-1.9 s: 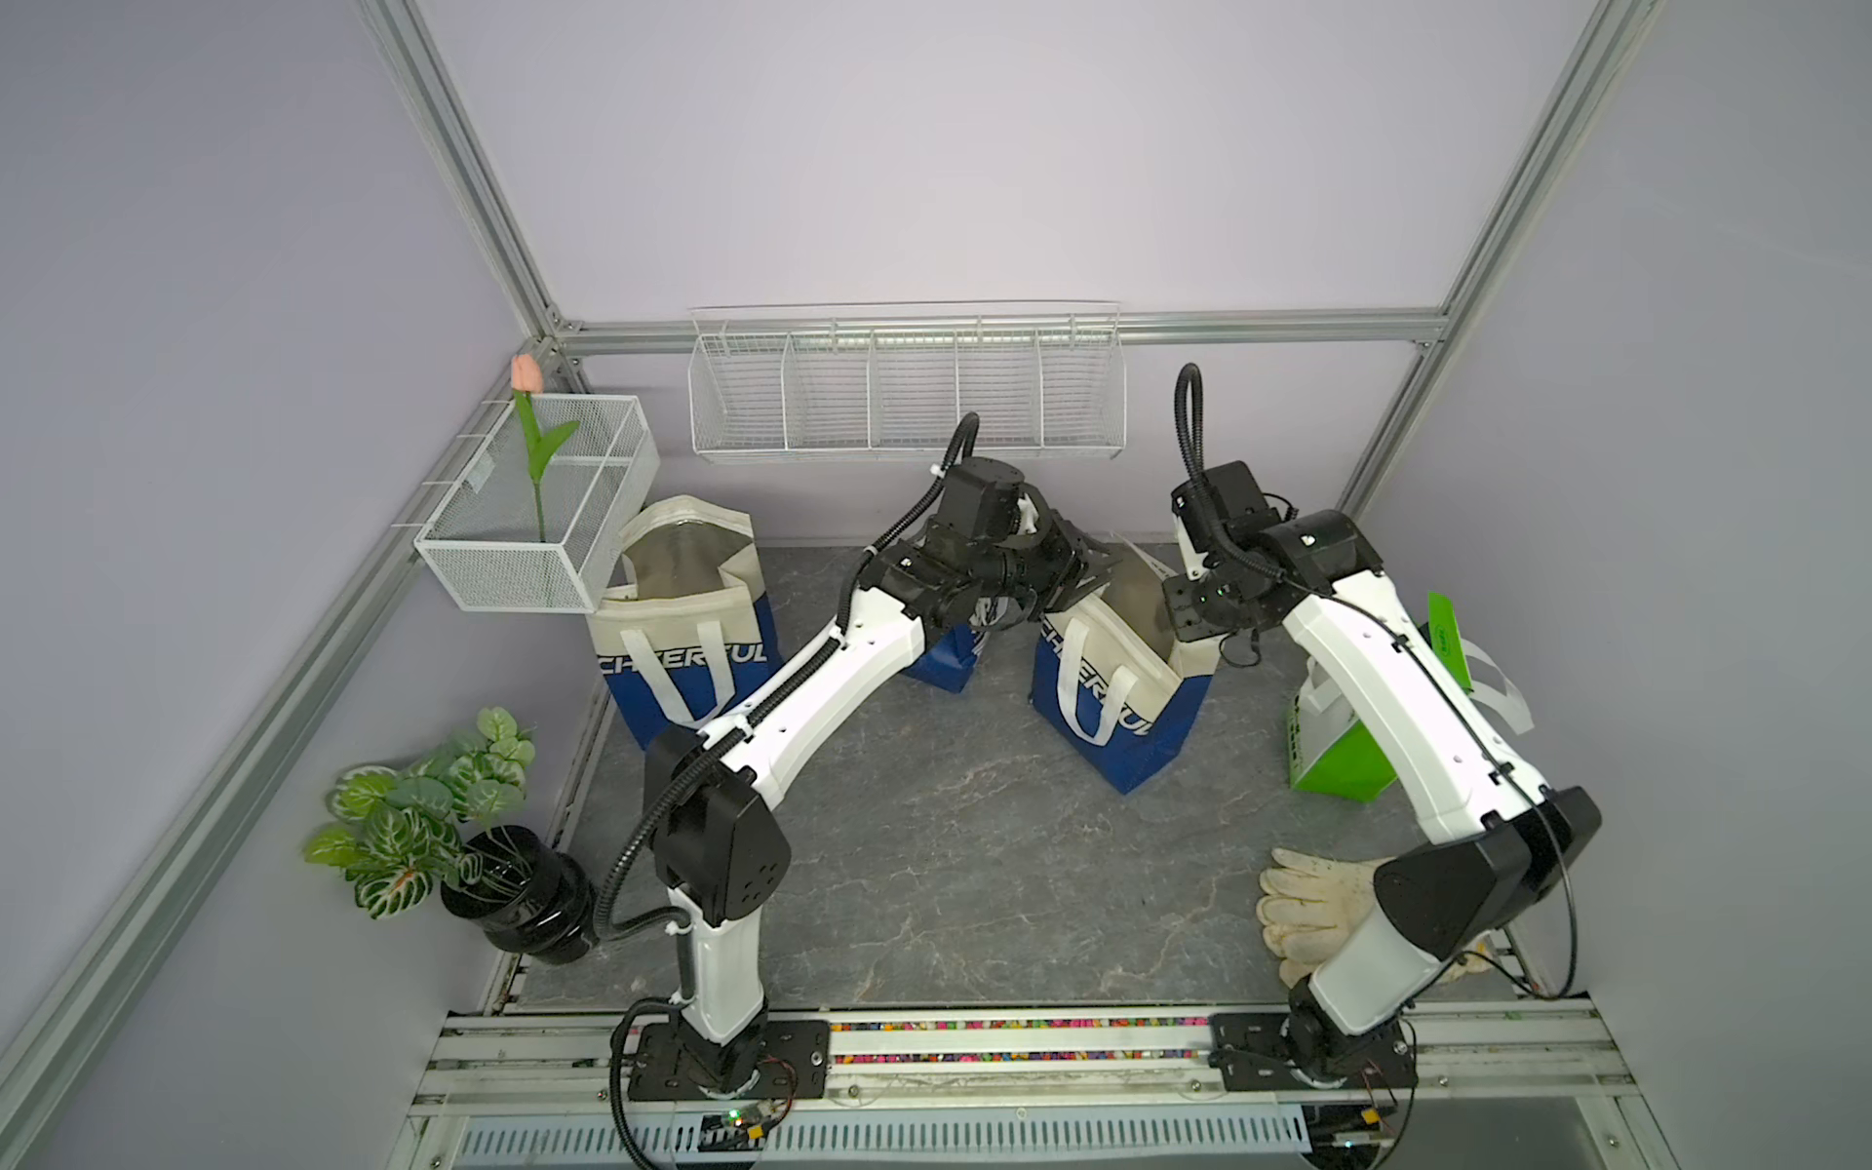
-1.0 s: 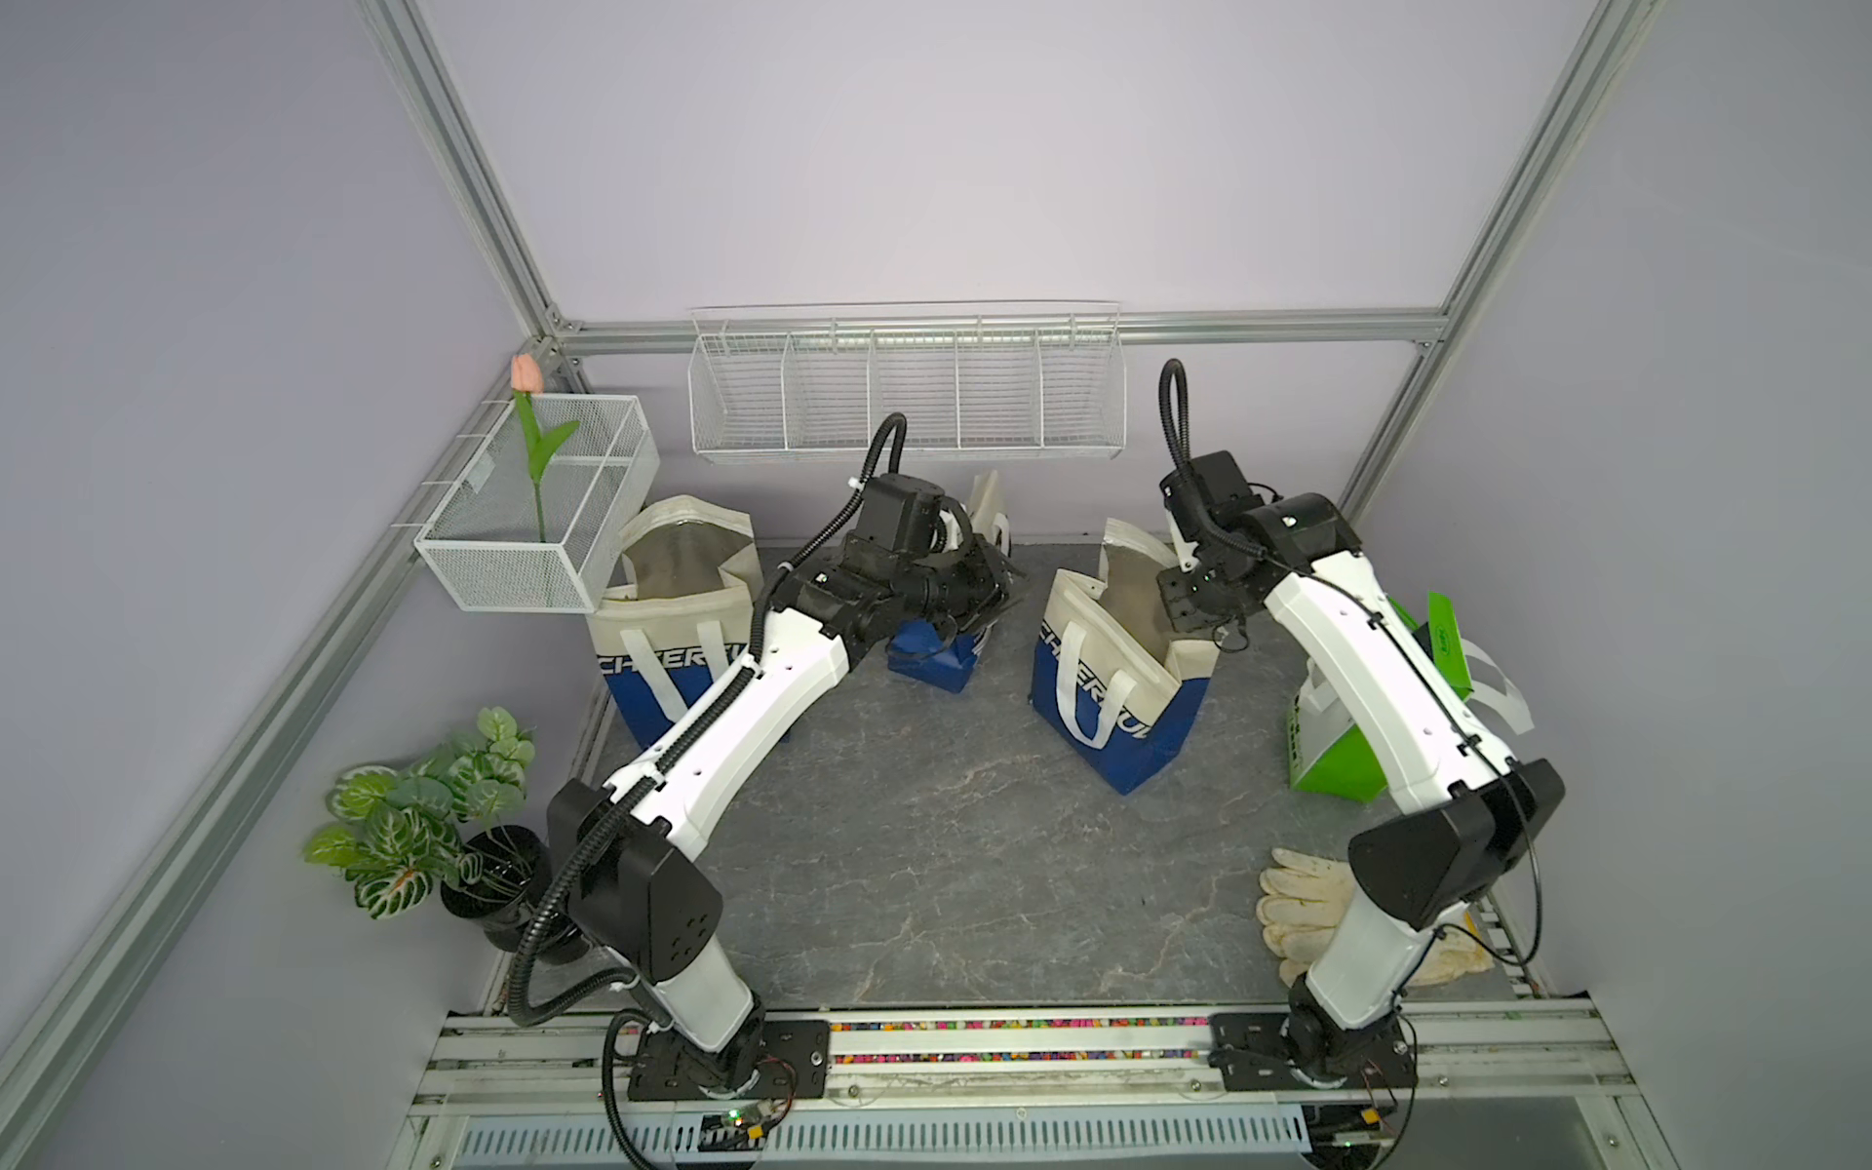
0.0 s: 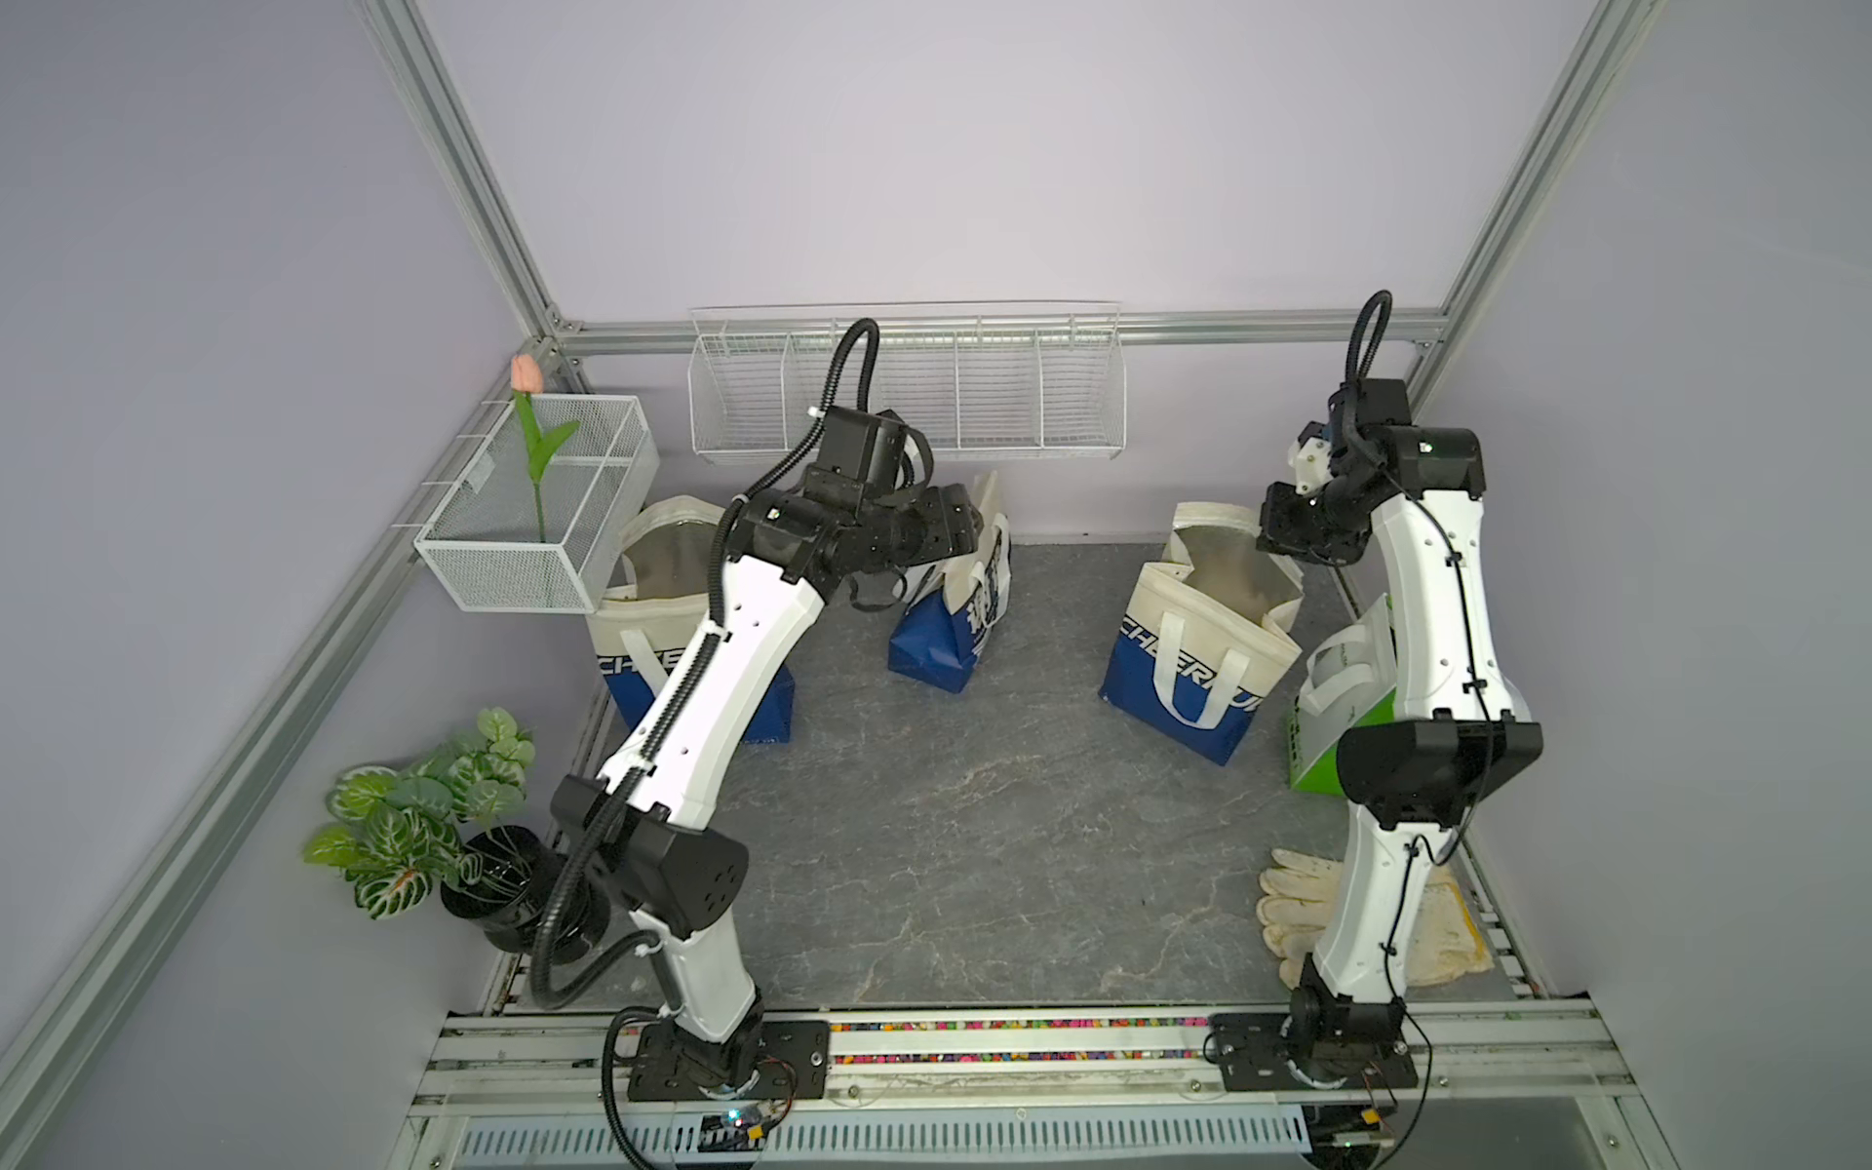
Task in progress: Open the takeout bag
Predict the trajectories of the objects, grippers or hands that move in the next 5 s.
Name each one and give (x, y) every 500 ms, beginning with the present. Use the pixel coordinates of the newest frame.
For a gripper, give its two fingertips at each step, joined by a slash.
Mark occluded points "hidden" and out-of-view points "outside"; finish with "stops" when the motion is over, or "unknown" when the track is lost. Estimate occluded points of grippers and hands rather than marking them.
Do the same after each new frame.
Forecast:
blue and cream tote bag: (951, 588) (945, 597) (940, 607) (960, 631) (986, 659) (1006, 682) (1004, 686) (1001, 694) (1004, 695) (1004, 700) (999, 709)
robot's left gripper: (923, 539)/(983, 524) (928, 555)/(968, 555) (943, 562)/(946, 561) (994, 645)/(1013, 636) (927, 605)/(951, 586) (957, 579)/(973, 559) (979, 583)/(992, 564) (989, 606)/(998, 583) (1008, 592)/(1011, 576) (1023, 584)/(1023, 583) (972, 599)/(972, 598)
robot's right gripper: (1259, 544)/(1273, 548) (1253, 545)/(1284, 551) (1231, 520)/(1285, 517) (1054, 627)/(1118, 605) (1021, 614)/(1083, 598) (1029, 624)/(1048, 619) (1030, 630)/(1034, 629) (1029, 637)/(1032, 637) (1026, 642)/(1028, 642) (1035, 641)/(1038, 641) (1032, 637)/(1066, 622)

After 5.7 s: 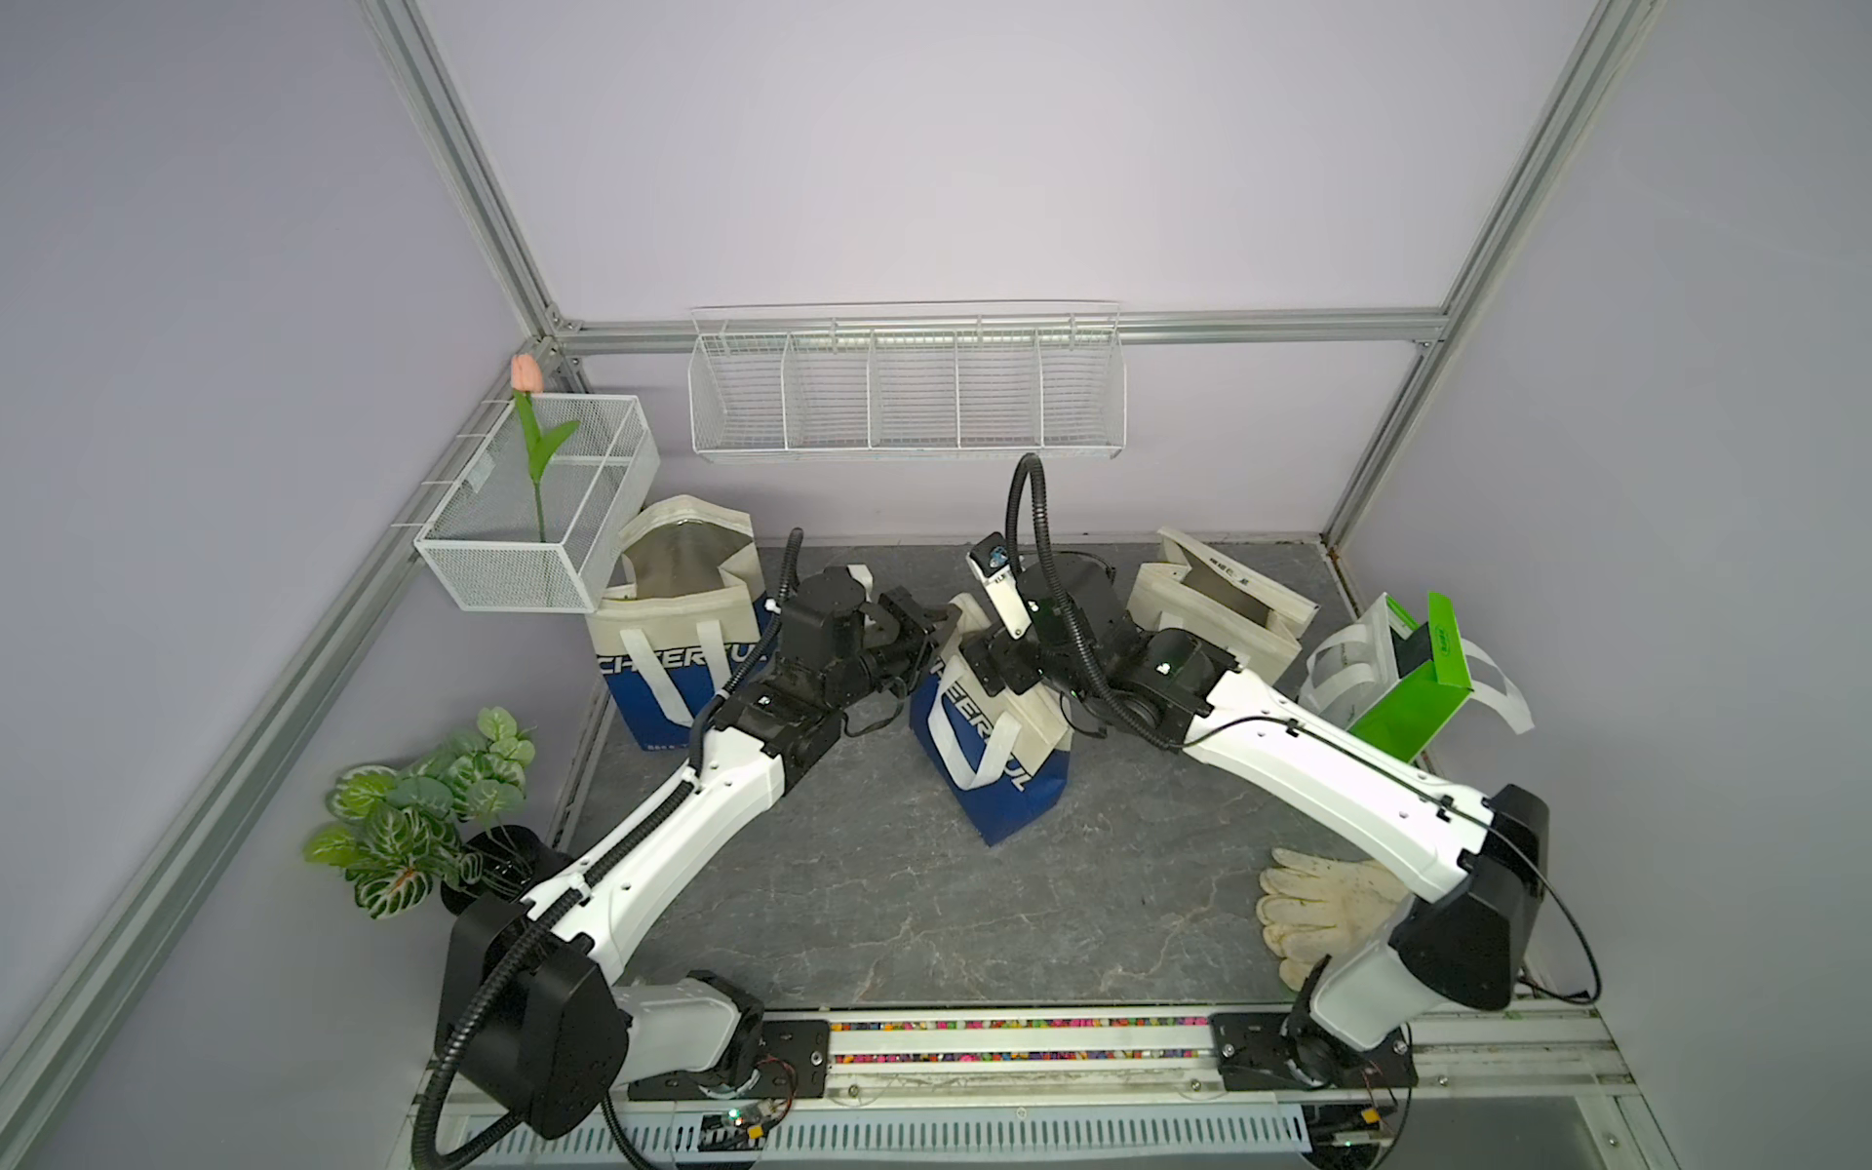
blue and cream tote bag: (992, 722) (985, 718) (985, 715) (1003, 729) (1022, 753) (1028, 752) (1036, 747) (1040, 749) (1042, 754) (1040, 755) (1016, 750)
robot's left gripper: (956, 613)/(957, 612) (955, 613)/(956, 612) (946, 621)/(946, 620) (952, 634)/(953, 630) (982, 634)/(992, 605) (1025, 627)/(1029, 617) (1044, 623)/(1044, 622) (1076, 630)/(1080, 620) (1081, 633)/(1088, 621) (1069, 635)/(1070, 634) (986, 635)/(987, 634)
robot's right gripper: (965, 639)/(1033, 589) (967, 646)/(1027, 602) (969, 640)/(1011, 611) (975, 665)/(980, 661) (999, 683)/(1004, 680) (998, 685)/(1021, 671) (1065, 708)/(1083, 698) (1076, 703)/(1079, 702) (1083, 701)/(1087, 699) (1089, 700)/(1103, 694) (1030, 711)/(1094, 662)

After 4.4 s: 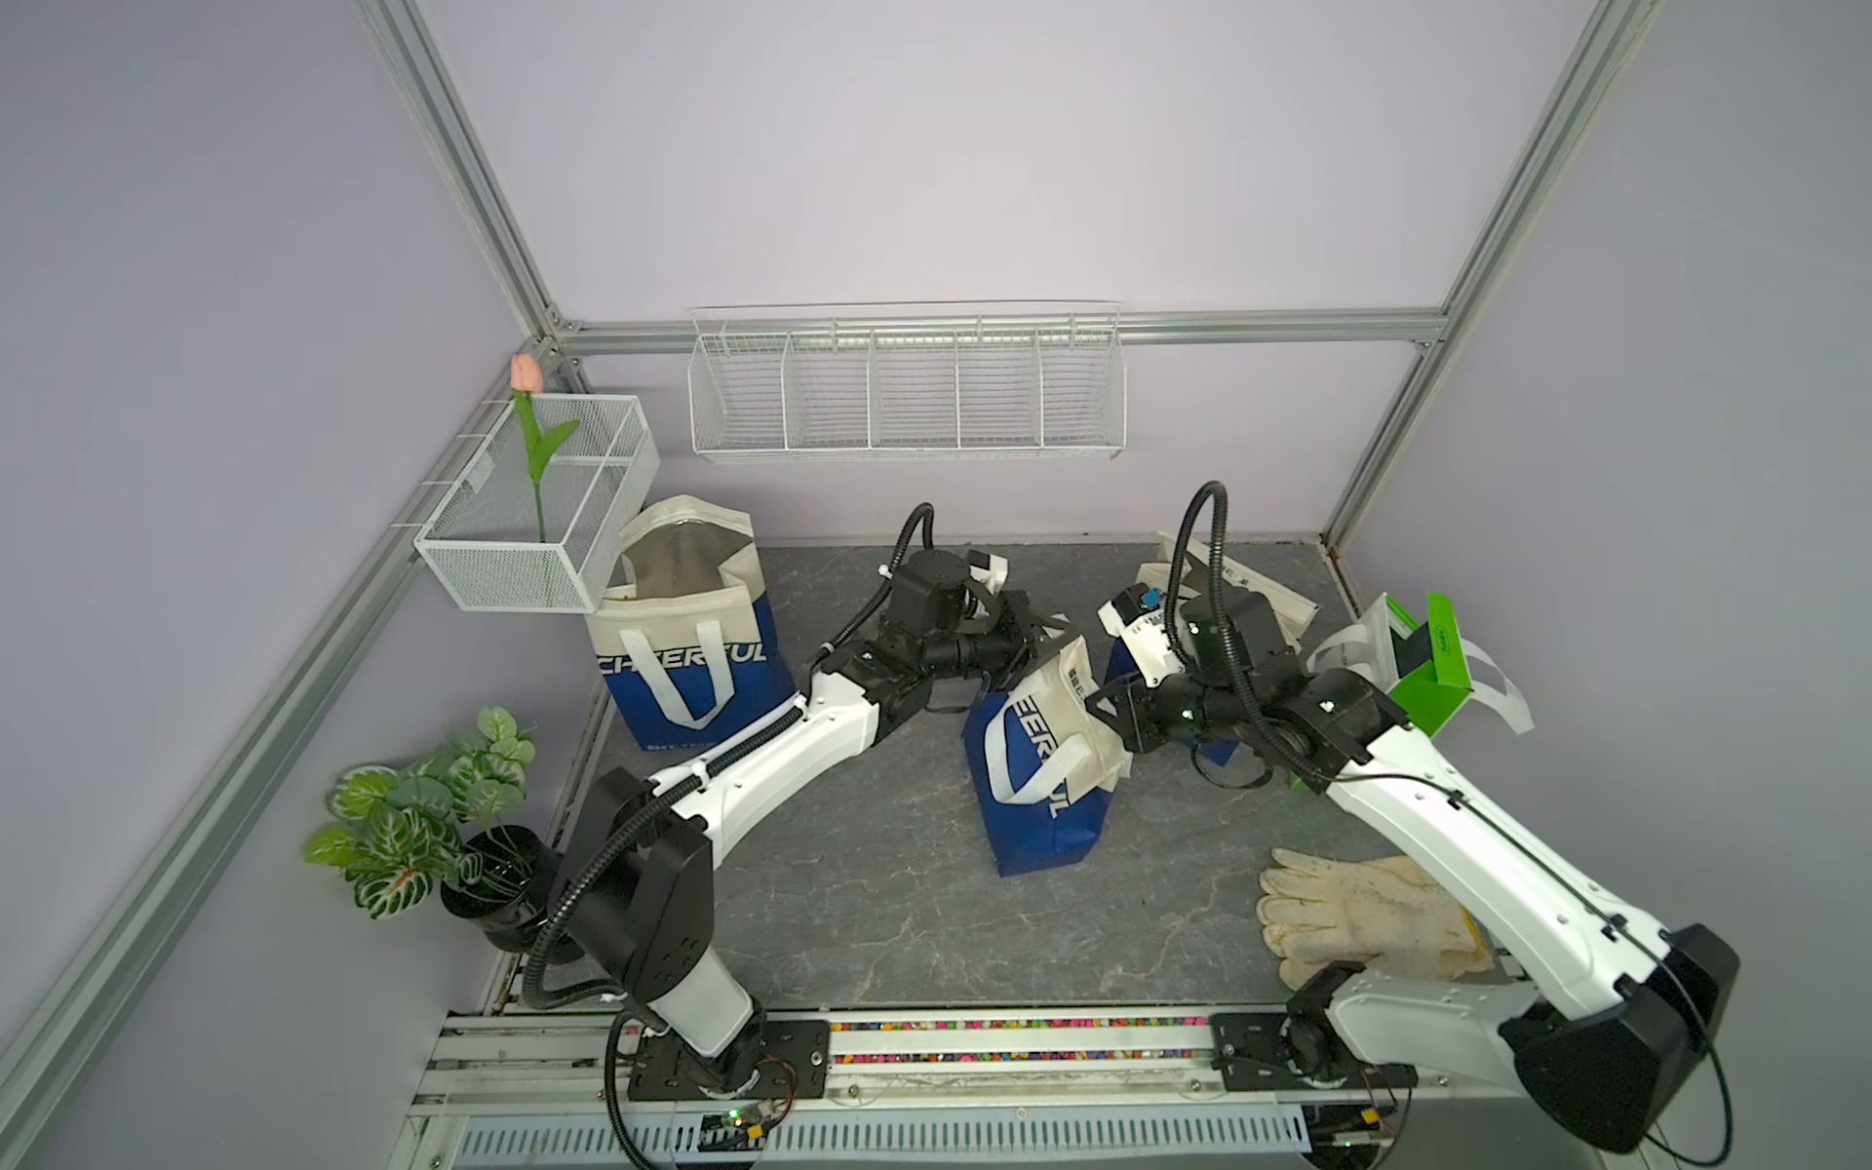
blue and cream tote bag: (1044, 758) (1021, 749) (1000, 751) (997, 747) (992, 753) (1008, 755) (1017, 736) (1026, 720) (1041, 699) (1021, 690) (1030, 711)
robot's left gripper: (1076, 637)/(1077, 636) (993, 634)/(994, 633) (982, 641)/(982, 640) (967, 645)/(967, 644) (964, 645)/(964, 643) (997, 641)/(1003, 623) (1030, 649)/(1034, 641) (1042, 626)/(1042, 625) (1034, 628)/(1034, 627) (1018, 632)/(1019, 630) (998, 614)/(999, 613)
robot's right gripper: (1086, 705)/(1093, 702) (1042, 710)/(1108, 663) (985, 700)/(1048, 647) (999, 679)/(1066, 632) (1005, 698)/(1071, 651) (1038, 715)/(1084, 684) (1036, 726)/(1077, 697) (1057, 711)/(1126, 671) (1032, 661)/(1102, 620) (1035, 659)/(1093, 627) (1041, 683)/(1107, 644)

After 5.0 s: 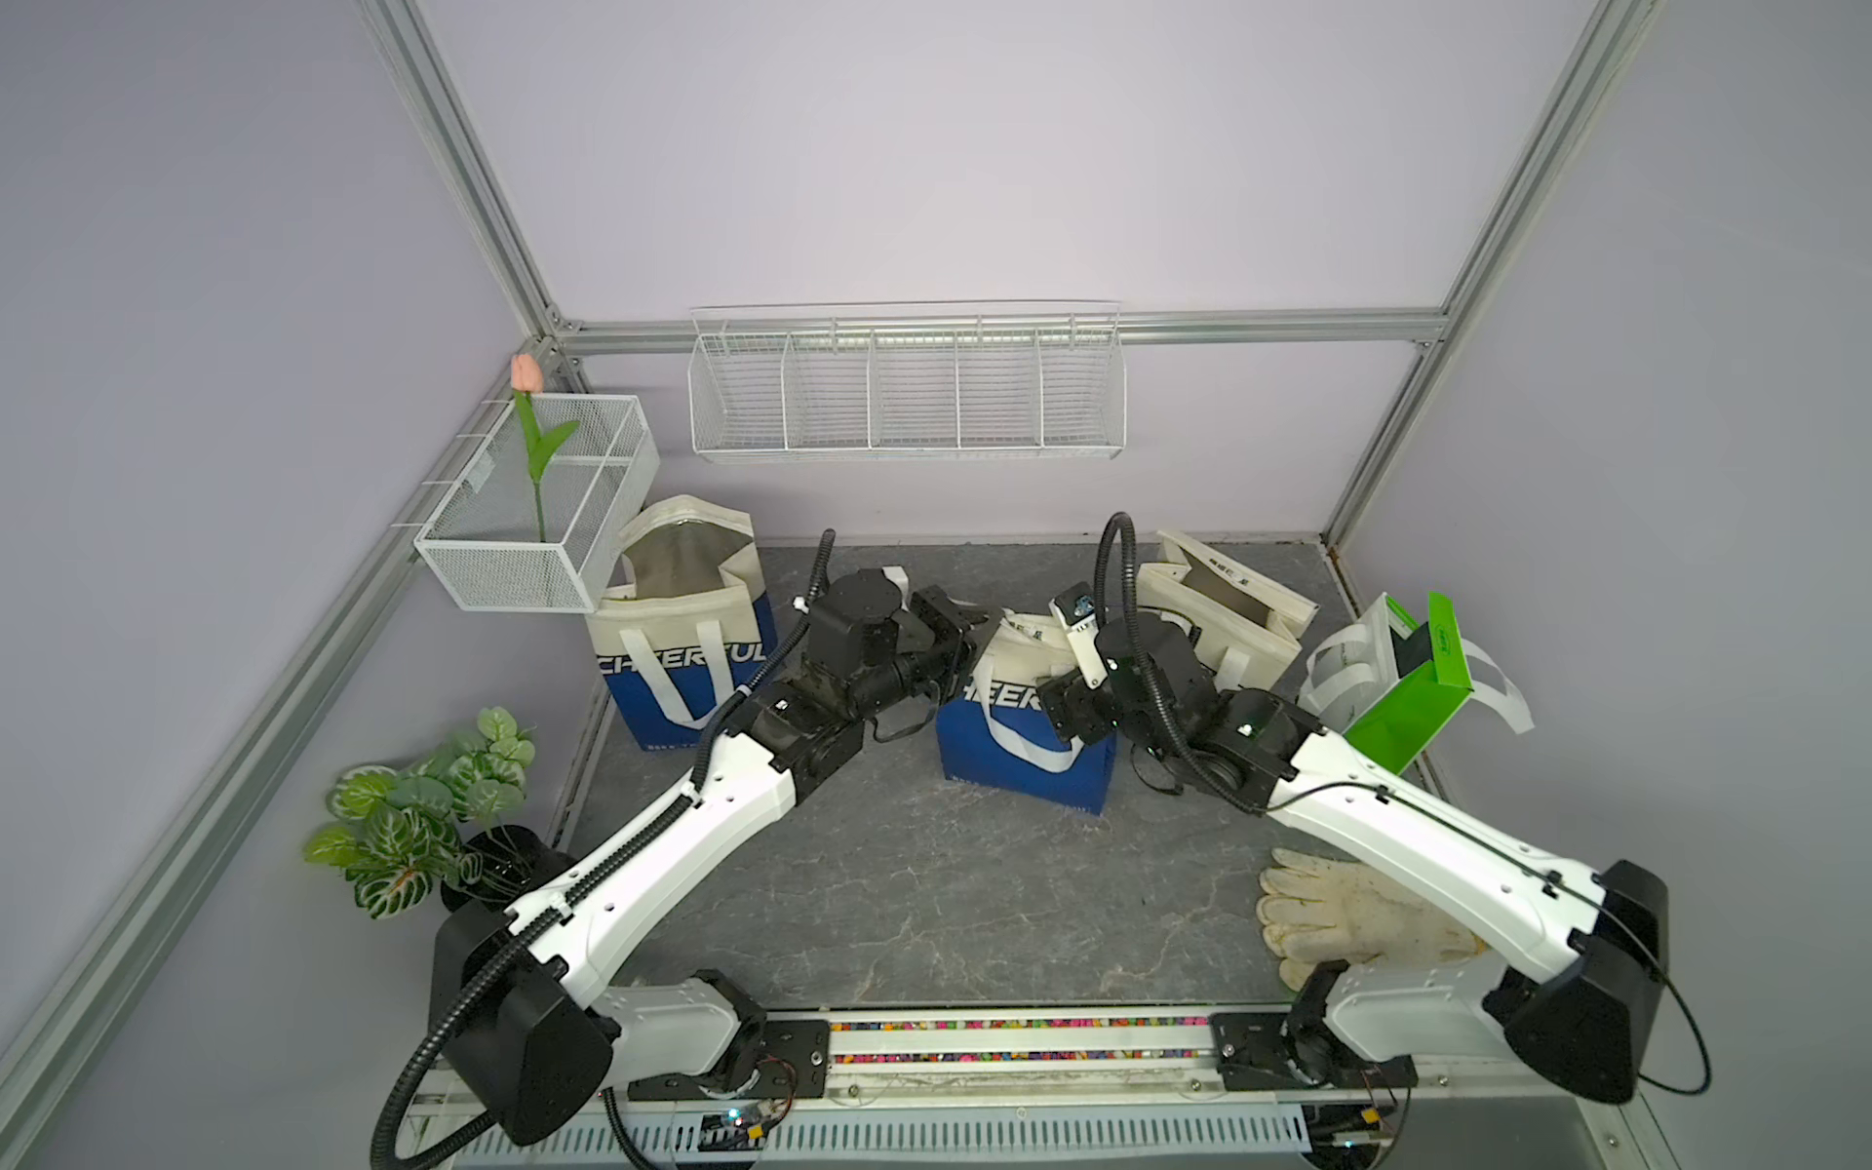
robot's left gripper: (998, 614)/(998, 613) (1001, 627)/(1001, 626) (1001, 630)/(1001, 628) (1001, 630)/(1002, 629) (1002, 630)/(1003, 629) (1020, 635)/(1024, 621) (1043, 630)/(1046, 622) (1047, 628)/(1048, 627) (1026, 644)/(1027, 643) (1000, 635)/(1000, 633) (1013, 626)/(1013, 624)
robot's right gripper: (1041, 683)/(1107, 644) (1080, 742)/(1141, 721) (1072, 762)/(1127, 745) (1072, 737)/(1109, 731) (1058, 717)/(1071, 715) (1056, 717)/(1058, 717) (1056, 719)/(1058, 718) (1080, 713)/(1082, 712) (1096, 686)/(1098, 686) (1075, 718)/(1128, 707) (1071, 694)/(1140, 645)

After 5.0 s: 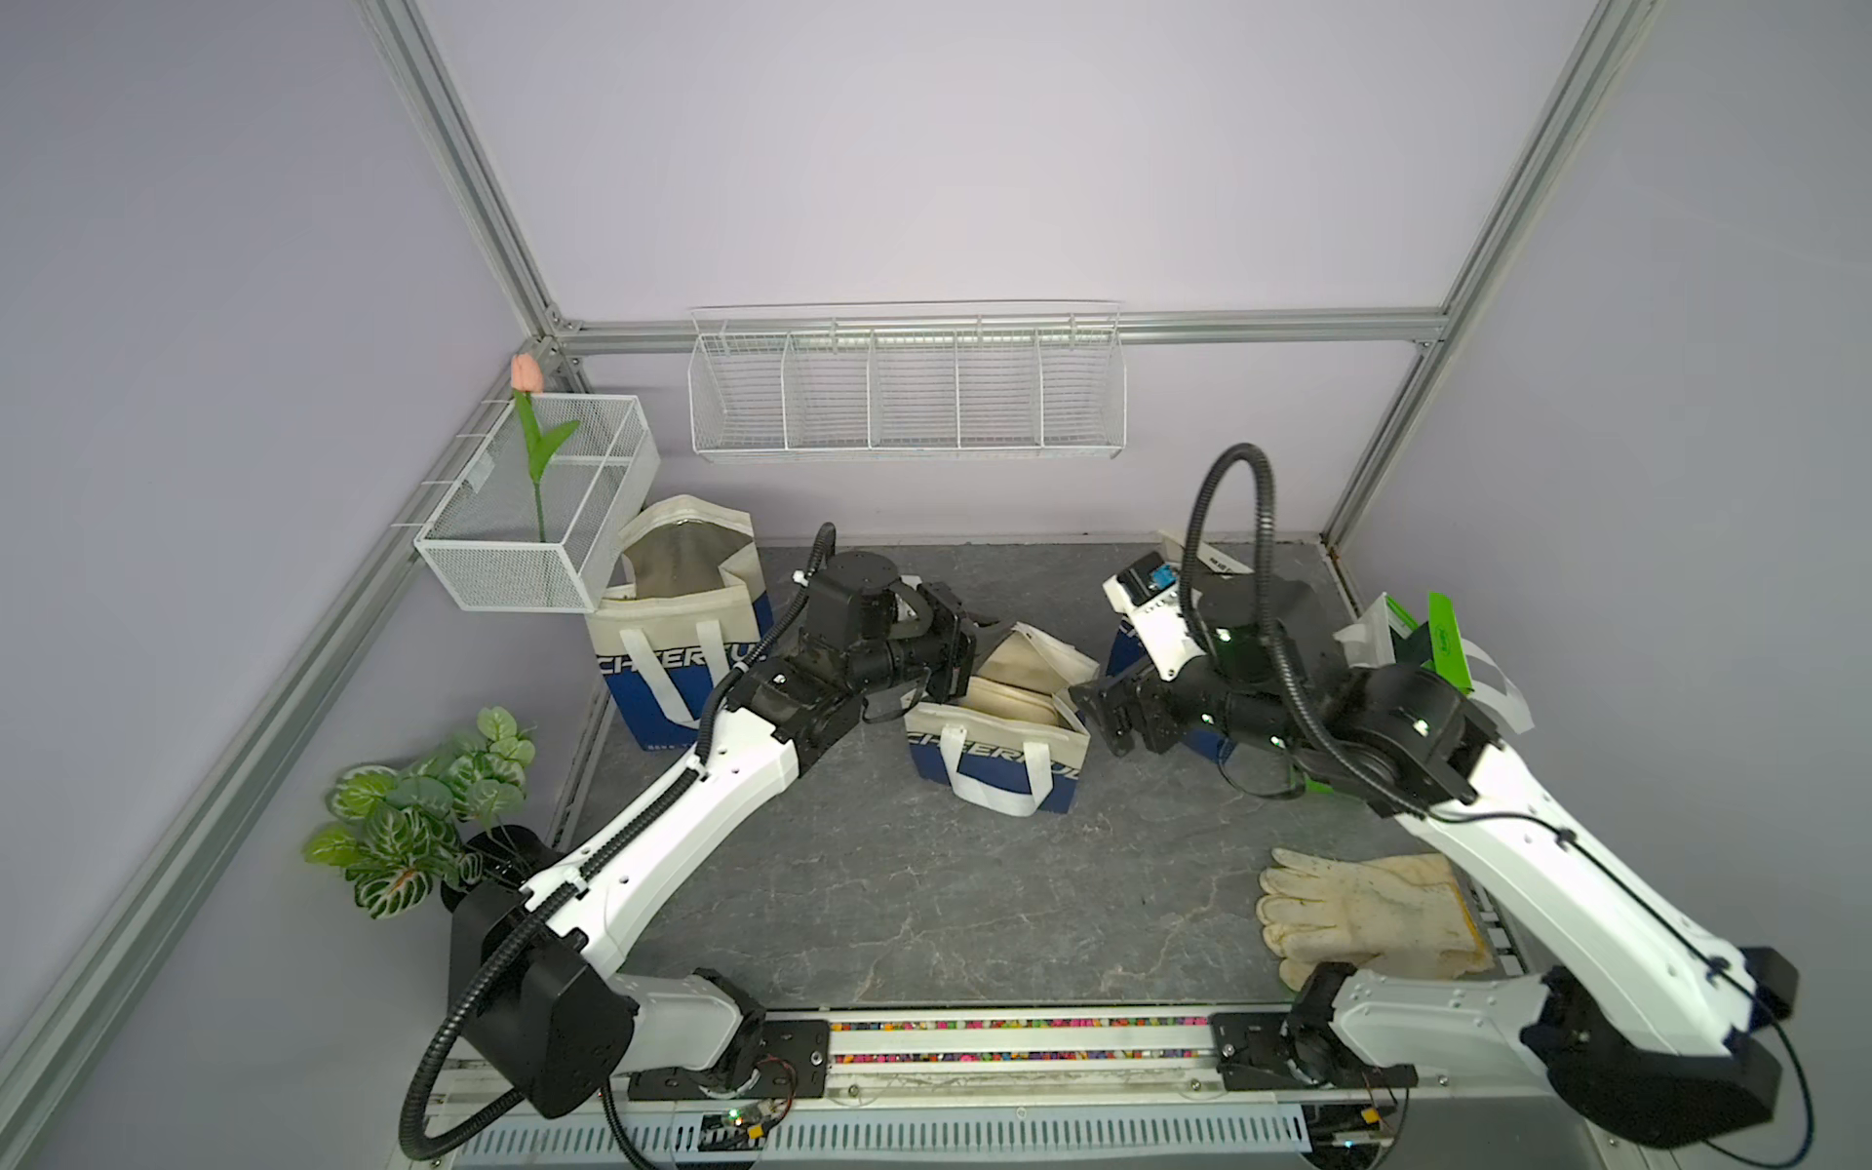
blue and cream tote bag: (1000, 722) (1000, 720) (1001, 717) (1003, 707) (1000, 714) (997, 717) (993, 711) (985, 650) (976, 637) (965, 633) (961, 644)
robot's left gripper: (1013, 626)/(1013, 624) (1021, 625)/(1021, 624) (1013, 625)/(1013, 623) (959, 647)/(1010, 609) (956, 757)/(1008, 725) (976, 743)/(1004, 720) (941, 699)/(942, 698) (951, 623)/(952, 623) (950, 615)/(951, 614) (951, 614)/(954, 613) (935, 615)/(963, 598)
robot's right gripper: (1072, 693)/(1141, 645) (1031, 669)/(1086, 619) (1059, 643)/(1077, 629) (1076, 641)/(1080, 640) (1051, 660)/(1054, 659) (1052, 674)/(1055, 673) (1077, 654)/(1080, 653) (1059, 619)/(1063, 619) (1049, 611)/(1052, 611) (1051, 602)/(1072, 601) (1122, 657)/(1197, 648)

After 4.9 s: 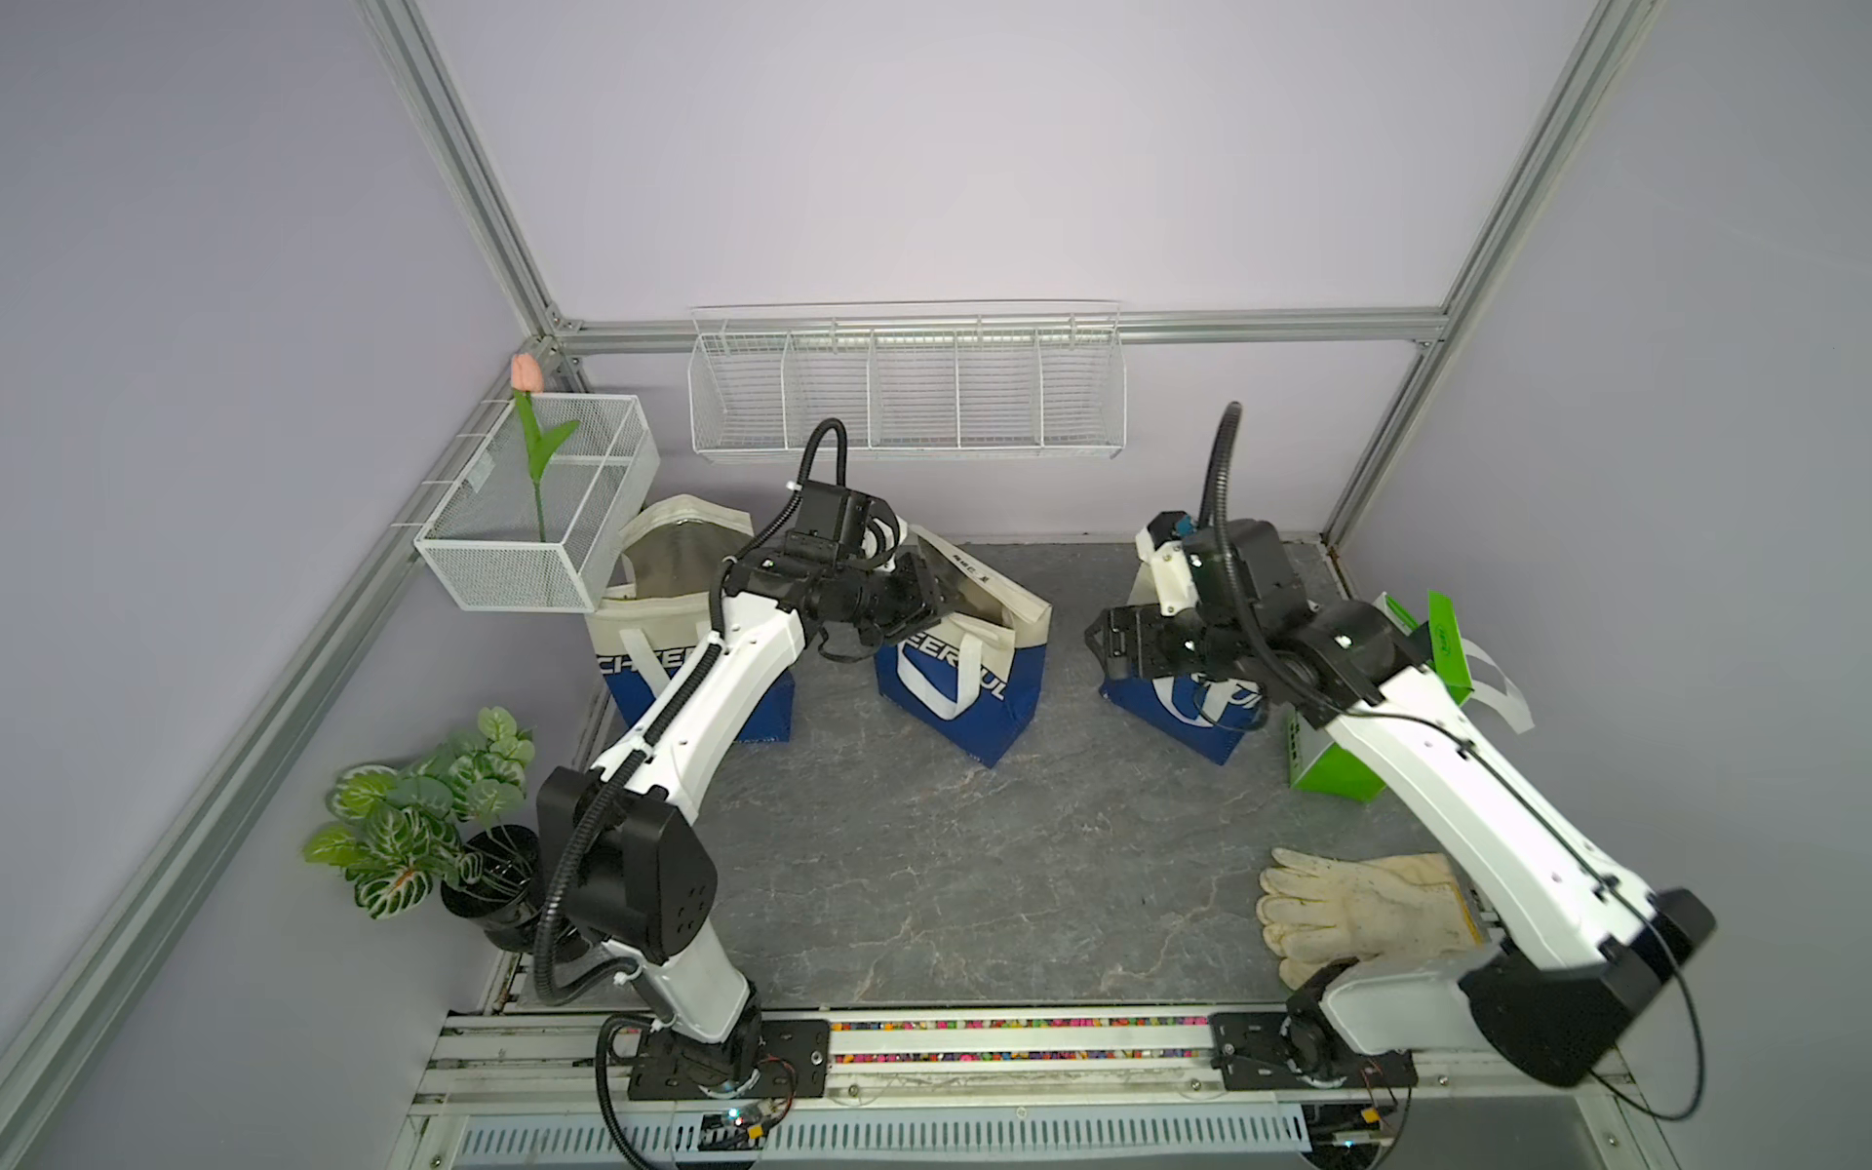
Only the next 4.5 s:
blue and cream tote bag: (1205, 643) (1205, 643) (1184, 639) (1146, 618) stops
robot's left gripper: (941, 618)/(965, 602) (916, 622)/(948, 603) (811, 677)/(856, 655) (791, 727)/(843, 697) (733, 683)/(810, 650) (696, 724)/(773, 701) stops
robot's right gripper: (1088, 637)/(1156, 629) (1189, 734)/(1259, 740) (1179, 682)/(1247, 684) (1094, 648)/(1153, 638) (1201, 720)/(1273, 720) (1255, 737)/(1324, 751) (1218, 689)/(1281, 692) stops

